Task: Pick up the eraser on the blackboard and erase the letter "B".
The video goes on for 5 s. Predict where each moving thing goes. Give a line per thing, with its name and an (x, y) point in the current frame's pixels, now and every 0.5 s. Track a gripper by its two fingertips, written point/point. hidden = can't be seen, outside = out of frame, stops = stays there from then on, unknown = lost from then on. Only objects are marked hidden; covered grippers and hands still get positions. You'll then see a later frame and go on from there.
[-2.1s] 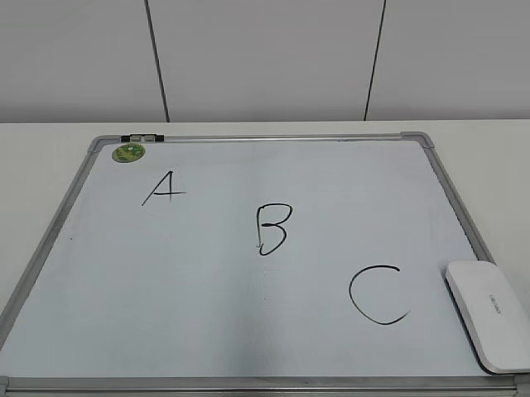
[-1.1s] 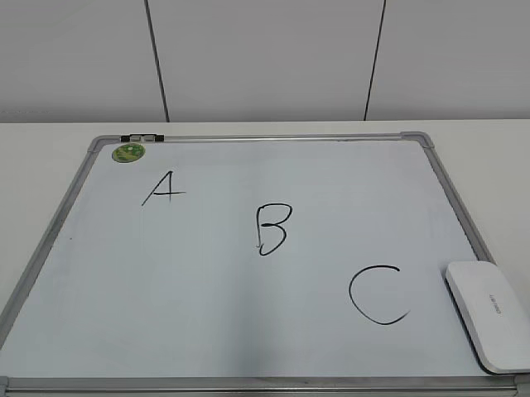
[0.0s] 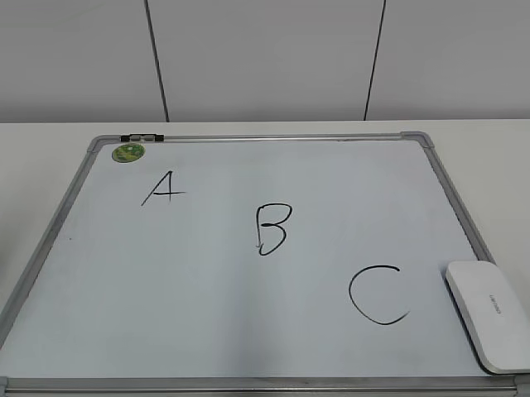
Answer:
left gripper: outside (25, 199)/(0, 198) (38, 211)/(1, 210) (53, 222)/(8, 221) (56, 224)/(12, 223) (55, 222)/(16, 222) (54, 221)/(21, 221) (54, 221)/(26, 222) (54, 228)/(30, 228) (52, 234)/(30, 234) (52, 238)/(31, 237)

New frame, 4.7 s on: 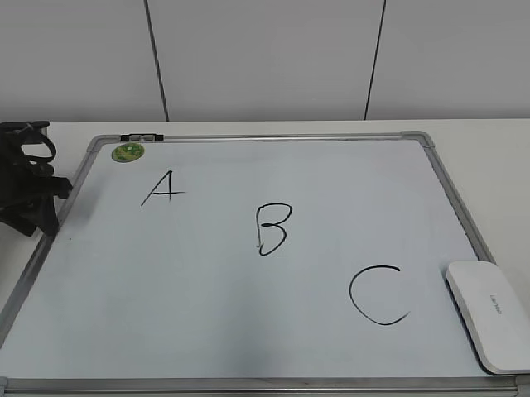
white eraser: (492, 316) (492, 316) (492, 316) (492, 316) (492, 316) (492, 316) (492, 316) (492, 316) (494, 309) (496, 298) (499, 286)
left gripper: (52, 236)/(30, 236) (52, 237)/(36, 237) (52, 237)/(44, 237) stops
right gripper: outside outside outside outside outside outside (485, 297)/(528, 294) (469, 310)/(528, 306) (464, 310)/(528, 306) (466, 304)/(528, 298) (467, 295)/(528, 289)

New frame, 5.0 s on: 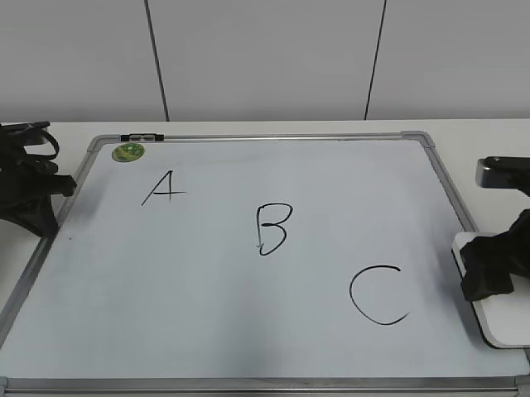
white eraser: (499, 289) (444, 235) (369, 207) (309, 207) (298, 216) (265, 237) (260, 238) (268, 231) (294, 216) (284, 223) (267, 207)
right gripper: (467, 298)/(528, 292) (413, 246)/(477, 235) (342, 217)/(401, 200) (287, 215)/(334, 196) (278, 225)/(321, 203) (245, 247)/(289, 218) (238, 249)/(283, 219) (246, 242)/(291, 214) (274, 226)/(317, 202) (263, 233)/(306, 207) (246, 218)/(289, 187)

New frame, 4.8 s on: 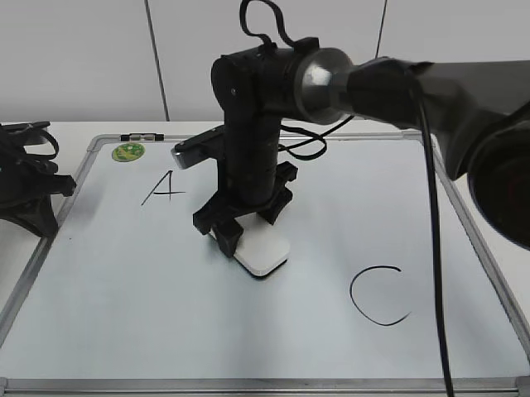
white eraser: (250, 243) (296, 156) (397, 174) (474, 192) (460, 213) (455, 221) stops
left gripper: (52, 237)/(44, 237) (52, 237)/(44, 237) (52, 237)/(44, 237) (52, 237)/(44, 237) (52, 237)/(44, 237) (52, 237)/(44, 237) (52, 237)/(44, 237) (53, 238)/(36, 237) (57, 176)/(22, 177) outside outside
right gripper: (229, 255)/(271, 222) (274, 167)/(318, 138) (372, 181)/(425, 165) (447, 197)/(506, 191) (434, 218)/(490, 212) (431, 227)/(486, 220) (428, 222)/(481, 217) (426, 191)/(479, 190) (452, 114)/(508, 111) outside outside

